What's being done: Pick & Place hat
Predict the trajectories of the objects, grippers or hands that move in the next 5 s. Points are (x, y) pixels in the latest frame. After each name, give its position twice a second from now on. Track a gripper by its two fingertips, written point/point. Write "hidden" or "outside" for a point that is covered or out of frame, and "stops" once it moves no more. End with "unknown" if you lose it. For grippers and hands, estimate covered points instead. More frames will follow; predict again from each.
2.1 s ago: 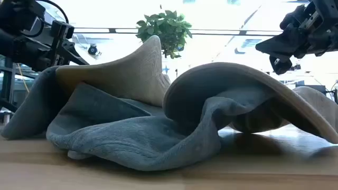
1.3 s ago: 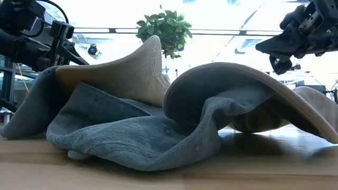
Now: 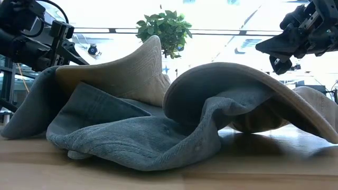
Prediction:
robot's left gripper: (83, 76)/(91, 57) (83, 76)/(91, 57) (83, 76)/(91, 57) (83, 76)/(91, 57) (83, 76)/(91, 57) (75, 82)/(83, 61) (69, 58)/(76, 38) (38, 48)/(43, 23) (30, 50)/(37, 25) (46, 59)/(57, 35) (49, 90)/(65, 75)

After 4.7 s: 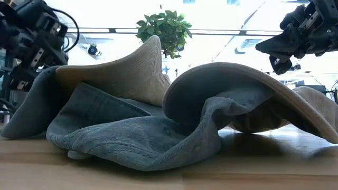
gray baseball cap: (57, 102) (57, 102) (57, 102) (57, 102) (57, 102) (57, 102) (55, 99) (53, 96) (51, 92) (49, 87) (48, 84)
robot's left gripper: (48, 73)/(61, 53) (44, 100)/(62, 86) (37, 106)/(57, 92) (33, 108)/(52, 94) (36, 110)/(55, 96) (37, 109)/(52, 97) (39, 100)/(41, 99) (30, 80)/(30, 80) (31, 53)/(31, 53) (27, 37)/(27, 36) (32, 37)/(32, 37)

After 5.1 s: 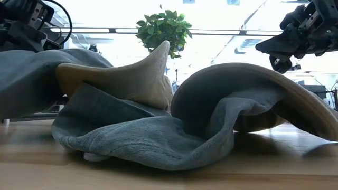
gray baseball cap: (48, 83) (48, 83) (48, 83) (48, 82) (46, 71) (41, 56) (40, 73) (38, 94) (39, 97) (39, 98) (38, 86)
robot's left gripper: (33, 38)/(33, 38) (33, 39)/(33, 39) (33, 39)/(33, 39) (33, 40)/(33, 40) (40, 15)/(40, 15) (40, 1)/(40, 1) (36, 25)/(36, 24) (33, 53)/(42, 43) (42, 69)/(51, 60) (46, 72)/(47, 71) (47, 40)/(47, 40)
robot's right gripper: (256, 47)/(256, 47) (256, 47)/(256, 47) (250, 53)/(250, 53) (250, 9)/(250, 9) (217, 4)/(217, 4) (197, 12)/(197, 13) (197, 15)/(197, 15) stops

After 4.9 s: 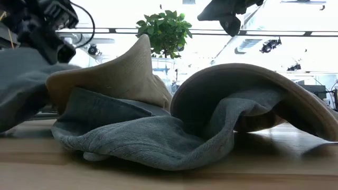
gray baseball cap: (37, 89) (43, 73) (48, 57) (57, 36) (97, 16) (126, 11) (140, 11) (149, 9) (155, 7) (158, 4) (160, 2)
robot's left gripper: (48, 50)/(48, 49) (52, 11)/(52, 11) outside outside outside outside outside outside outside outside outside
robot's right gripper: (198, 17)/(198, 17) (198, 16)/(198, 16) (198, 15)/(198, 15) (198, 13)/(197, 13) (194, 7)/(194, 7) outside outside/(176, 2) outside outside outside outside

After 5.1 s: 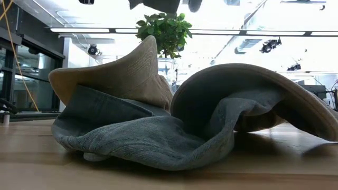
gray baseball cap: (161, 2) (156, 3) (186, 12) (204, 27) (217, 41) (211, 49) (207, 55) (206, 60) (207, 71) (207, 80) (206, 87)
robot's right gripper: outside outside outside outside (201, 21)/(201, 21) (200, 35)/(199, 35) (199, 33)/(199, 32) (199, 36)/(198, 36) (196, 50)/(195, 49) (197, 59)/(197, 59) (197, 62)/(197, 63)

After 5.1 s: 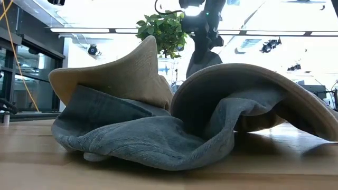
gray baseball cap: (205, 88) (205, 94) stops
robot's left gripper: outside outside outside outside outside outside outside outside outside outside (64, 15)/outside
robot's right gripper: (196, 63)/(197, 63) (198, 72)/(199, 72) (192, 73)/(192, 73) (193, 73)/(193, 74) (193, 73)/(194, 74) (200, 76)/(202, 76) (206, 70)/(209, 71) (211, 45)/(215, 48) (215, 27)/(218, 31) (232, 29)/(235, 33) (244, 34)/(247, 38)

